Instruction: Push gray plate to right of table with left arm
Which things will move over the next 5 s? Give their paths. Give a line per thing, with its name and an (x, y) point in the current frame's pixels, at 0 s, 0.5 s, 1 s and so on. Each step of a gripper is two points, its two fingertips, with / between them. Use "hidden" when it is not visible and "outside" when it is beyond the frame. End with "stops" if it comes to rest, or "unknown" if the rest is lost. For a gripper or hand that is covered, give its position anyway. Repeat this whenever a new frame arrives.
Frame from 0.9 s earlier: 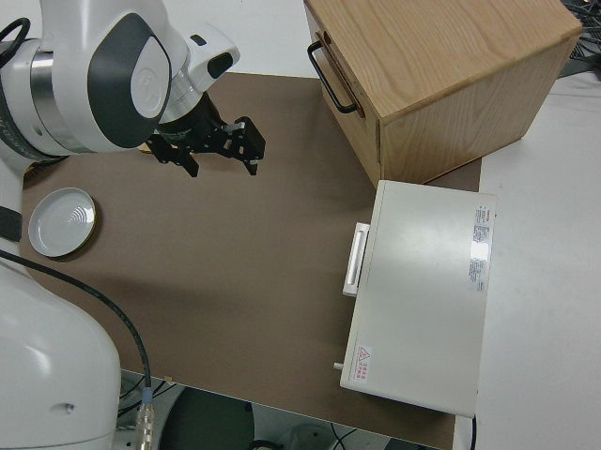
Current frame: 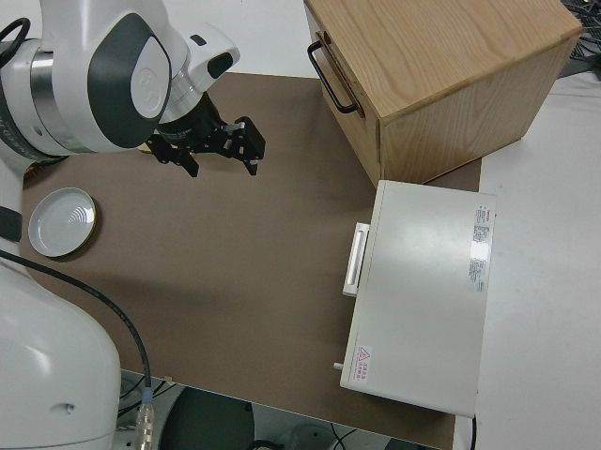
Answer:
gray plate: (62, 222) (62, 222) (62, 222) (62, 222) (62, 222) (62, 222) (62, 222) (63, 223) (73, 226) (99, 234) (124, 242)
left gripper: outside outside outside outside outside outside (43, 222)/(41, 227) (40, 222)/(38, 227) (48, 225)/(46, 230) (72, 234)/(71, 239) (97, 243)/(95, 248)

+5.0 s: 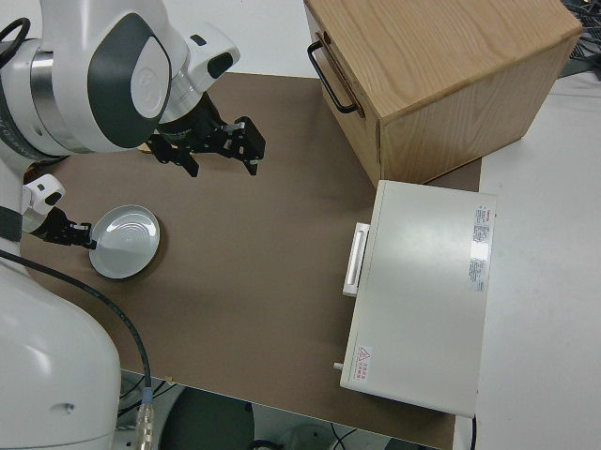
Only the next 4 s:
gray plate: (124, 242) (149, 246) (166, 255) (175, 258) (180, 258) (183, 257) stops
left gripper: (97, 243)/(95, 248) (120, 251)/(119, 256) (136, 259)/(135, 266) (145, 263)/(144, 269) (139, 254)/(138, 260) (115, 232)/(113, 238) (91, 209)/(88, 216) outside outside

